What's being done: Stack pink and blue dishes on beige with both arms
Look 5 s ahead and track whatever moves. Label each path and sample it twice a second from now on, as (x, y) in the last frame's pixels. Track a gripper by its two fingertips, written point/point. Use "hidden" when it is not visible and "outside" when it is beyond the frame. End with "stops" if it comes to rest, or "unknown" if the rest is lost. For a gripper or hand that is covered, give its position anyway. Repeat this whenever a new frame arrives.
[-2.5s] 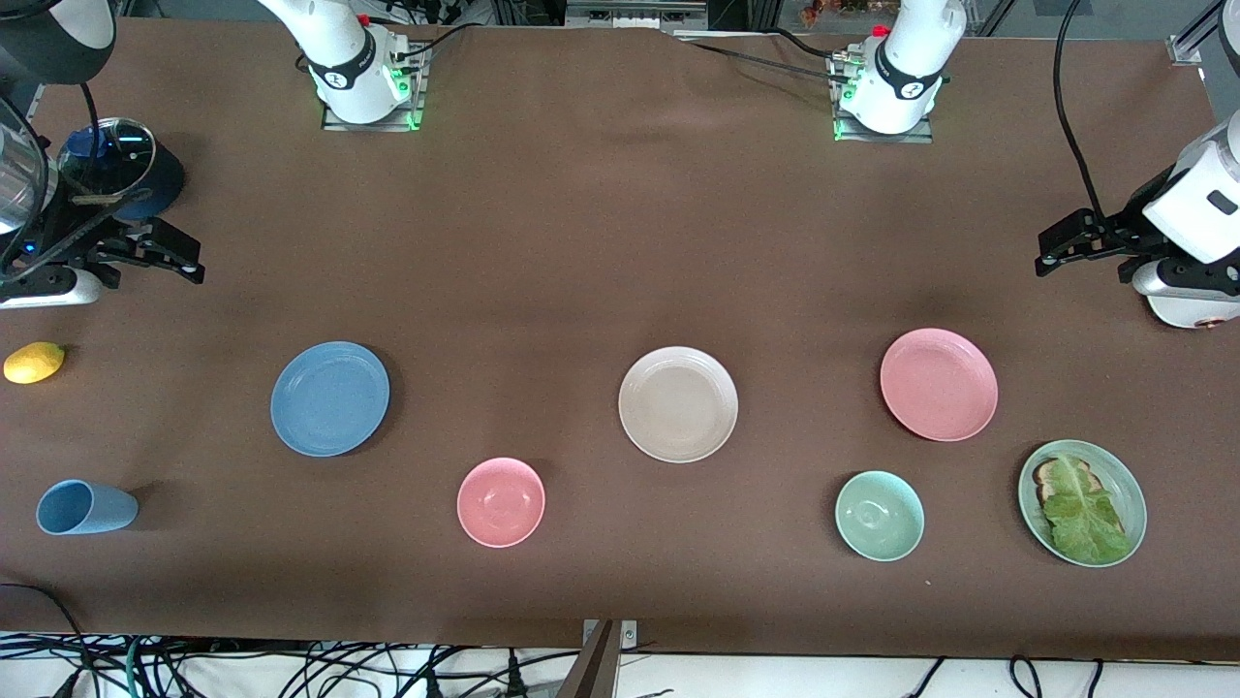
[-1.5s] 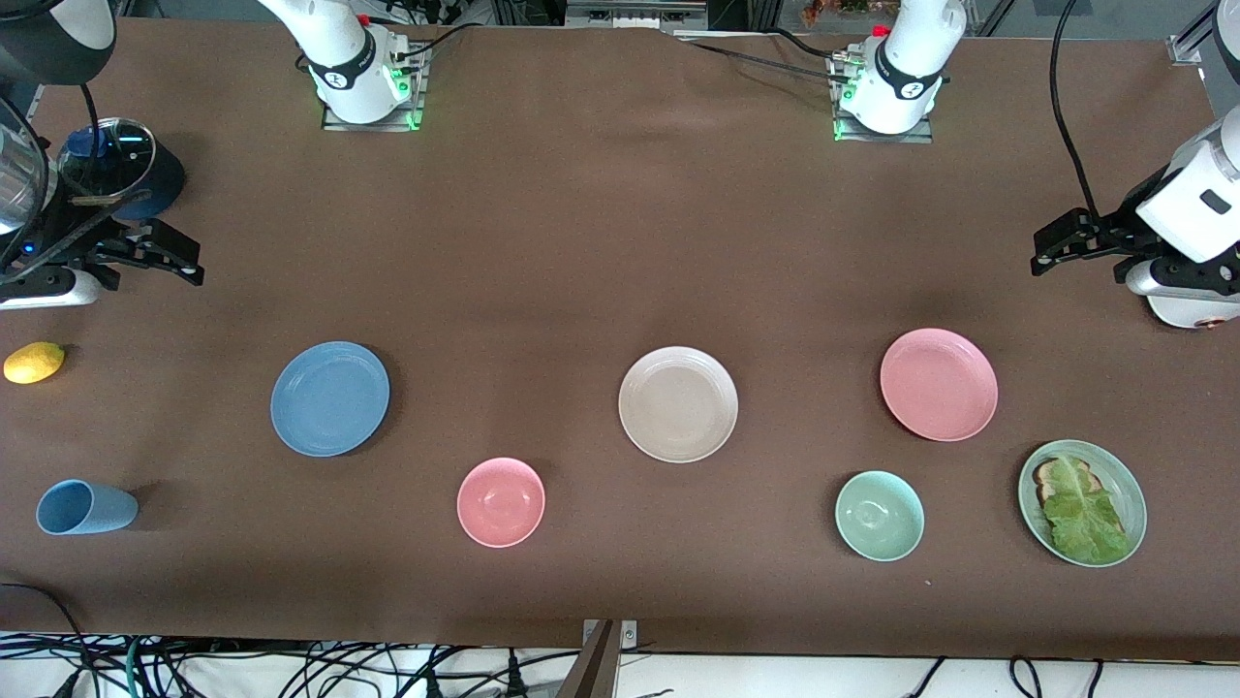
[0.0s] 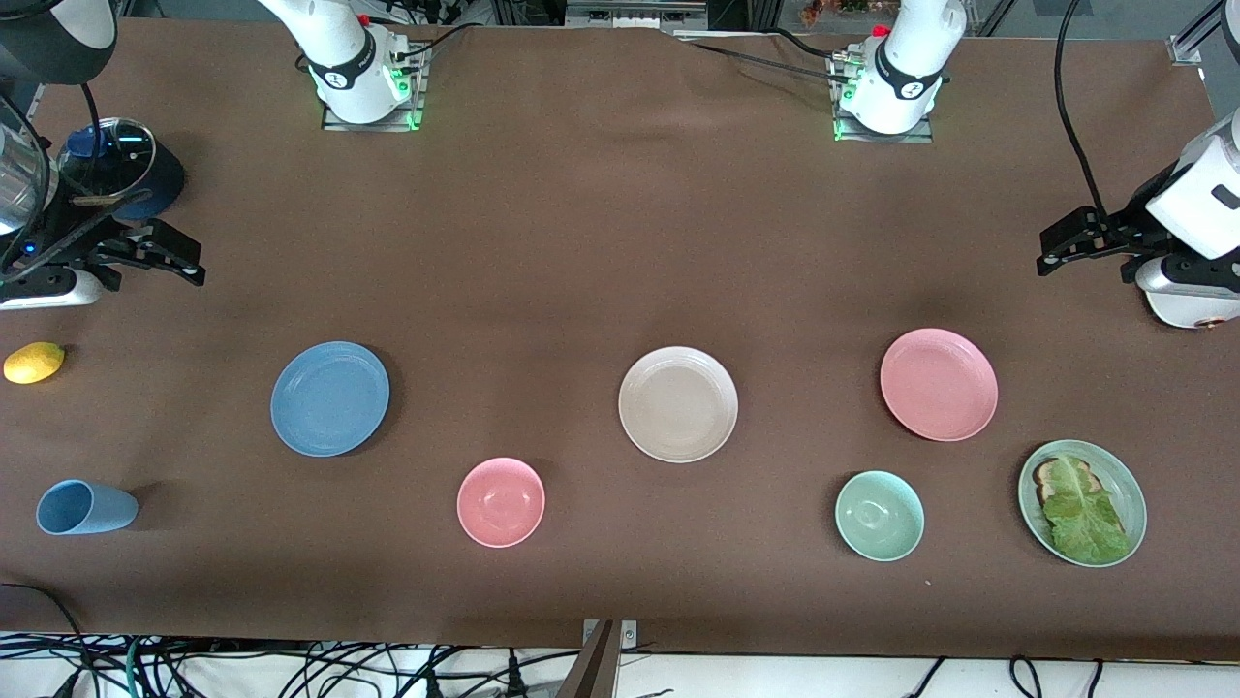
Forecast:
robot's left gripper: (1041, 268)/(1119, 274) (1043, 268)/(1121, 274) (1044, 272)/(1121, 278) (1030, 305)/(1102, 308) (1021, 339)/(1086, 338) (1002, 374)/(1061, 372) (987, 392)/(1043, 389) (969, 392)/(1021, 391) (972, 386)/(1024, 385) (968, 377)/(1017, 376) (978, 375)/(995, 374)

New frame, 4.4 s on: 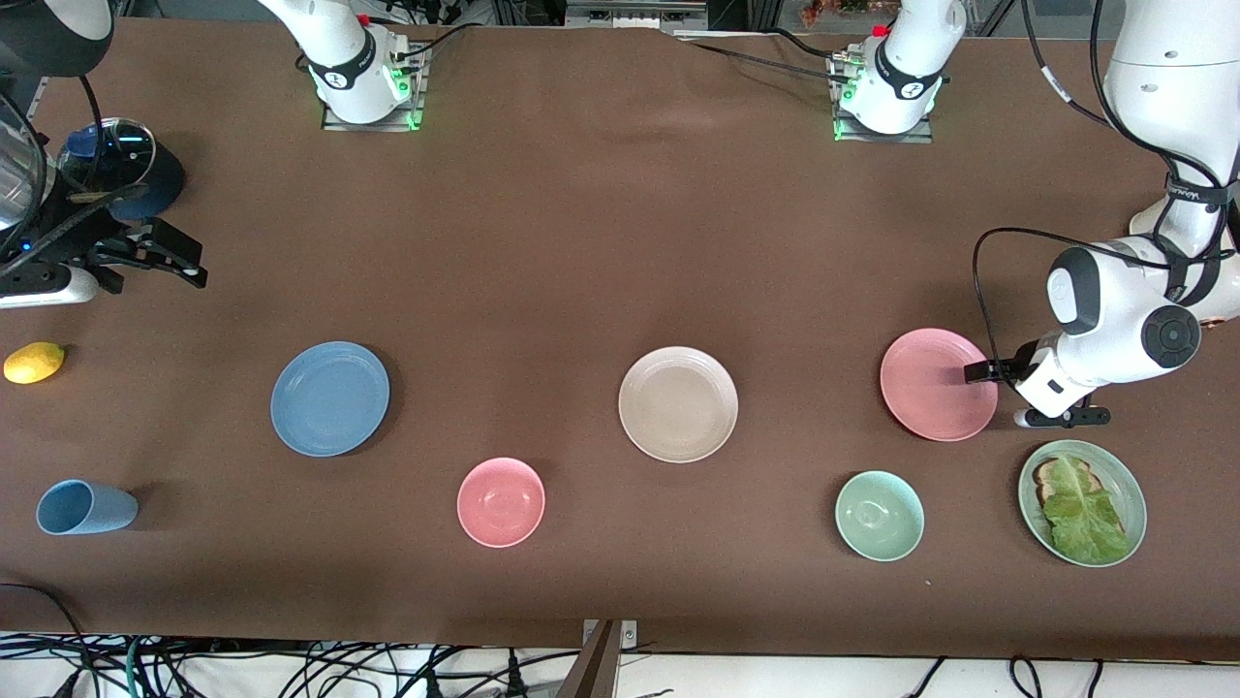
pink plate: (938, 384) (938, 384) (927, 384) (915, 377) (862, 372) (783, 376) (701, 389) (682, 401) stops
robot's left gripper: (967, 378)/(1017, 376) (978, 374)/(1001, 374) (977, 377)/(982, 377) (975, 368)/(977, 368) (913, 359)/(916, 358) (837, 360)/(839, 359) (751, 370)/(753, 369) (732, 380)/(735, 379) (726, 396)/(760, 387) (773, 403)/(823, 390) (851, 394)/(903, 387)
robot's right gripper: (124, 286)/(200, 280) (124, 286)/(200, 280) (124, 287)/(200, 281) (131, 293)/(206, 288) (152, 310)/(223, 304) (170, 337)/(237, 329) (204, 387)/(263, 377) (230, 403)/(281, 395) (249, 396)/(291, 389) (262, 397)/(288, 392) (273, 398)/(279, 397)

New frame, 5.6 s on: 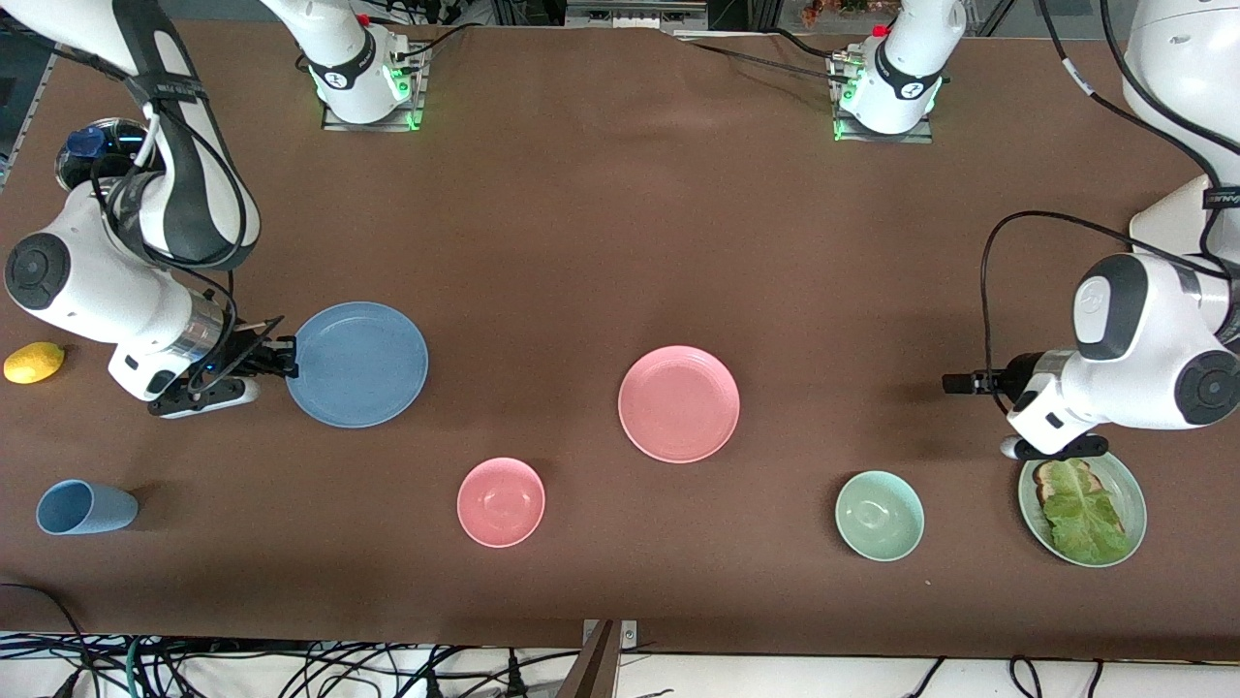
blue plate: (356, 364) (474, 356) (585, 367) (661, 397) (676, 403) stops
robot's left gripper: (944, 382)/(999, 379) (1004, 367)/(1067, 364) (1021, 344)/(1091, 342) (1028, 301)/(1105, 299) (1014, 270)/(1094, 271) (1005, 265)/(1083, 268) (1017, 261)/(1095, 262) (1030, 262)/(1108, 262) stops
robot's right gripper: (289, 373)/(292, 372) (389, 353)/(392, 352) (534, 361)/(537, 362) (608, 378)/(610, 378) (619, 383)/(622, 384) (621, 380)/(624, 380) (623, 379)/(630, 381) (599, 377)/(641, 392) (449, 373)/(509, 380) (205, 287)/(271, 283) (162, 254)/(237, 248)

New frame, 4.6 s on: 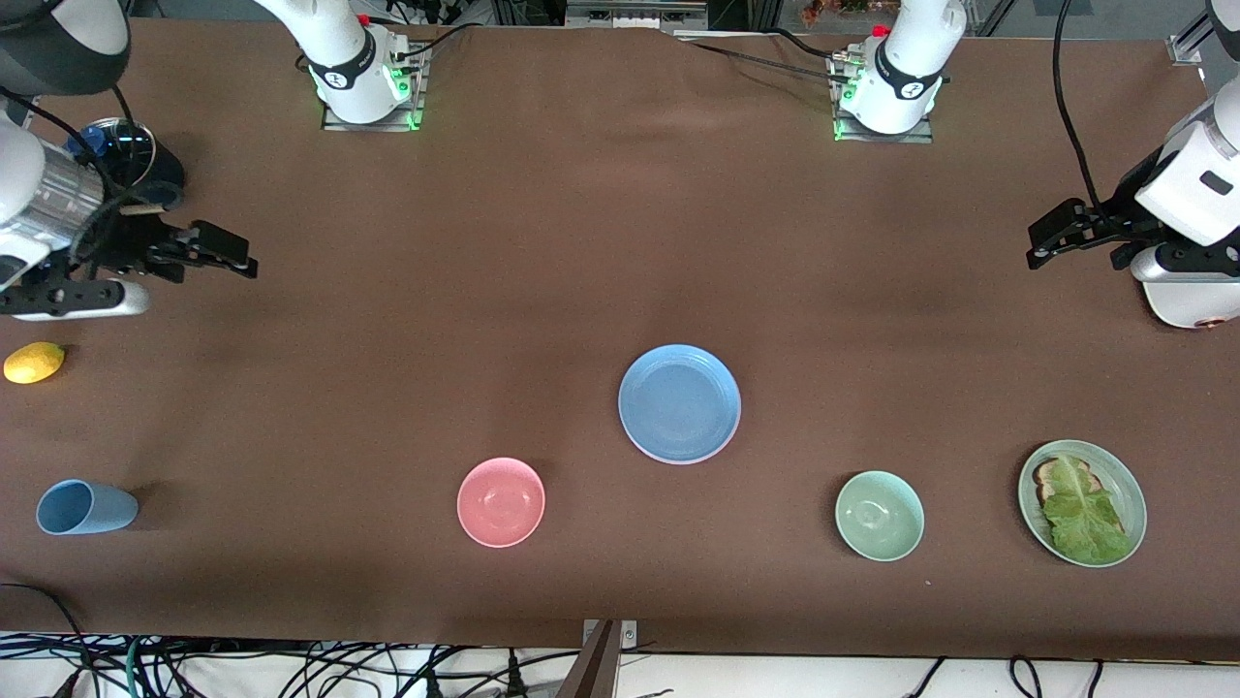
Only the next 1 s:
robot's right gripper: (182, 274)/(249, 270) (159, 255)/(235, 249) (152, 256)/(227, 253)

